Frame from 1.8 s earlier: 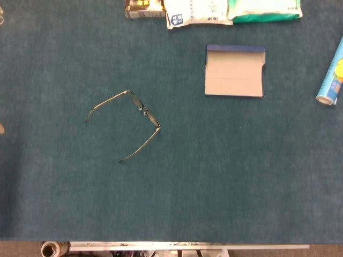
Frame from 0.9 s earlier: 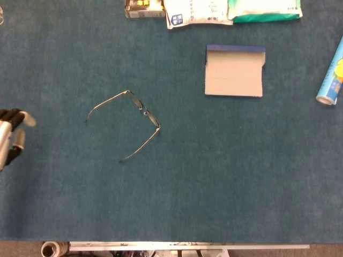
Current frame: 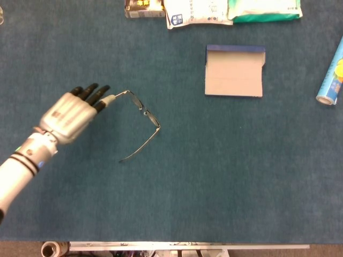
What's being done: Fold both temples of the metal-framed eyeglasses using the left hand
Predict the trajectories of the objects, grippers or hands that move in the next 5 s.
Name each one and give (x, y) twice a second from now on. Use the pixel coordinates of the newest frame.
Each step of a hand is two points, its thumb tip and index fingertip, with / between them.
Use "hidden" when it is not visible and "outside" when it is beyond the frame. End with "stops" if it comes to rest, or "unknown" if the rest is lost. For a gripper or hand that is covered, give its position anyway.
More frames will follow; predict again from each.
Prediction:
metal-framed eyeglasses: (126, 123) (126, 123) (126, 123) (126, 123) (121, 127) (113, 134) (103, 142) (95, 147) (91, 149) stops
five-fingered robot hand: (86, 118)/(114, 97) (108, 115)/(137, 97) (116, 114)/(144, 99) (118, 113)/(145, 99) (117, 114)/(139, 105) (111, 116)/(129, 112) (104, 118)/(117, 116) (96, 118)/(106, 120) (91, 118)/(100, 121) (80, 115)/(92, 114) (63, 121)/(77, 112)

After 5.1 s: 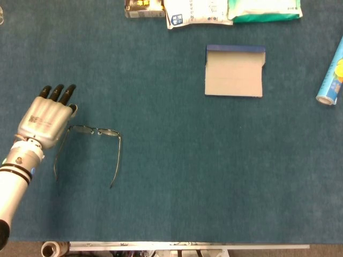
metal-framed eyeglasses: (90, 150) (90, 150) (90, 150) (90, 150) (90, 150) (90, 150) (90, 150) (90, 150) (90, 149) (89, 146) (91, 126)
five-fingered robot hand: (60, 123)/(74, 112) (55, 121)/(73, 100) (56, 131)/(71, 120) (60, 138)/(72, 139) (65, 136)/(75, 142) (71, 135)/(83, 141) (74, 132)/(87, 138) (72, 128)/(85, 136) (74, 127)/(85, 135) (77, 126)/(88, 134) (85, 123)/(96, 130)

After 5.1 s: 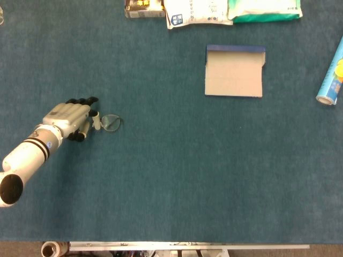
metal-framed eyeglasses: (91, 122) (91, 122) (91, 122) (91, 122) (91, 122) (92, 122) (94, 122) (97, 123) (98, 125) (98, 128) (98, 128)
five-fingered robot hand: (87, 122)/(98, 129) (93, 116)/(106, 120) (65, 102)/(83, 67) (25, 112)/(29, 63) (25, 113)/(22, 61) (44, 108)/(39, 58) (62, 108)/(58, 59) (80, 111)/(79, 64) (91, 115)/(94, 70) (96, 117)/(101, 73) (97, 116)/(102, 69)

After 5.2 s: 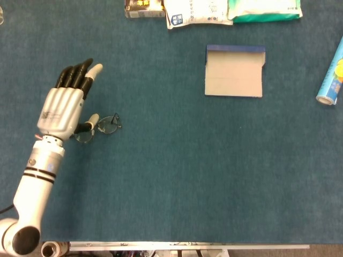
metal-framed eyeglasses: (98, 128) (98, 128) hidden hidden (97, 129) (94, 129) (91, 130) stops
five-fingered robot hand: (97, 115)/(101, 65) (109, 116)/(118, 68) (129, 117)/(141, 72) (117, 112)/(128, 67) (104, 114)/(113, 69) (93, 117)/(99, 73) (83, 122)/(88, 78) (80, 126)/(85, 84) (79, 130)/(84, 89) (80, 132)/(85, 92) (86, 131)/(92, 90)

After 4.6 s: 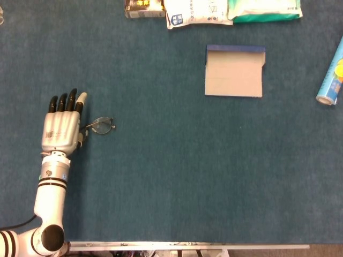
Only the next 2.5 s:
five-fingered robot hand: (80, 133)/(85, 93) (87, 131)/(93, 89) (73, 128)/(76, 86) (73, 130)/(76, 89) (55, 127)/(60, 84) (17, 135)/(21, 91)

